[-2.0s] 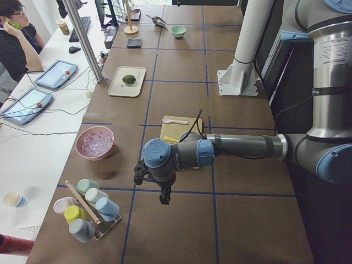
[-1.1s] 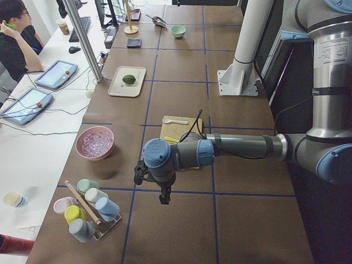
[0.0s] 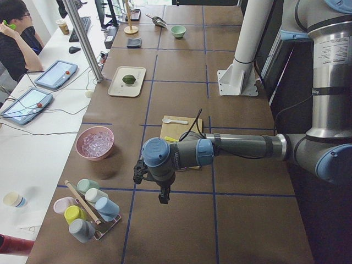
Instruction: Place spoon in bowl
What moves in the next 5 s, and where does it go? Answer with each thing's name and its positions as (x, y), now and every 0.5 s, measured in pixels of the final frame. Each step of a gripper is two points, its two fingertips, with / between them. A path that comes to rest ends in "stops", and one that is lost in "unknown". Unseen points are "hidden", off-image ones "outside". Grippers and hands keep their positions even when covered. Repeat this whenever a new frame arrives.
green bowl: (178, 31) (178, 31) (178, 31) (178, 31) (178, 31) (177, 31) (176, 36) (176, 51) (176, 66) (176, 74) (177, 76)
robot's right gripper: (179, 8)/(178, 4) (176, 9)/(175, 5) (177, 18)/(177, 15) (179, 28)/(179, 24) (180, 31)/(180, 28) (180, 31)/(180, 30) (175, 30)/(175, 30) (170, 45)/(170, 45) (178, 64)/(178, 64) (179, 72)/(179, 72) (179, 73)/(179, 73)

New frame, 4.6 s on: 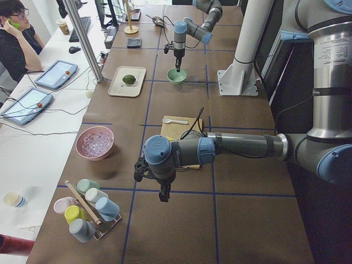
robot's left gripper: (168, 197)/(171, 176) (168, 197)/(171, 176) (166, 196)/(170, 175) (156, 180)/(162, 161) (166, 132)/(169, 117) (176, 118)/(176, 106) (175, 125)/(175, 114) (178, 128)/(178, 117) stops
robot's right gripper: (179, 73)/(179, 72) (179, 73)/(179, 73) (178, 73)/(180, 68) (173, 61)/(175, 54) (171, 42)/(171, 35) (168, 24)/(167, 19) (170, 13)/(169, 8) (174, 10)/(172, 6) stops

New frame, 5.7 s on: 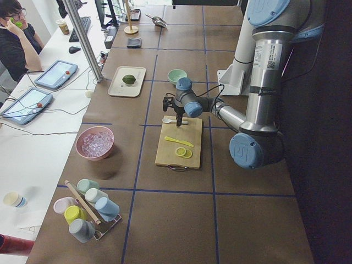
white spoon: (174, 121) (174, 121) (174, 121) (176, 112) (180, 95) (184, 78) (186, 69) (185, 71) (183, 74) (182, 76) (181, 76)
robot's left gripper: (179, 126)/(179, 118) (179, 126)/(179, 120) (178, 123)/(178, 121) (178, 121)/(178, 119) (178, 95)/(178, 93) (191, 74)/(190, 72) (189, 69)/(188, 68) (184, 70)/(184, 68) (185, 71)/(185, 70) (186, 73)/(184, 67) (185, 75)/(182, 66)

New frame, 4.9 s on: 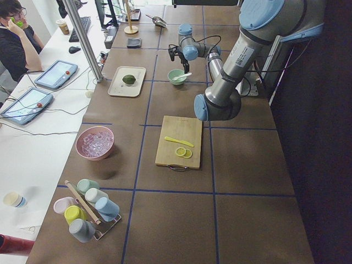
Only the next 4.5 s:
robot's left gripper: (186, 74)/(183, 65) (173, 88)/(173, 78) (157, 113)/(160, 101) (148, 154)/(154, 139) (147, 194)/(154, 175) (154, 195)/(159, 175) (156, 201)/(161, 180) stops
robot's right gripper: (176, 9)/(175, 5) (177, 8)/(176, 4) (177, 3)/outside stops

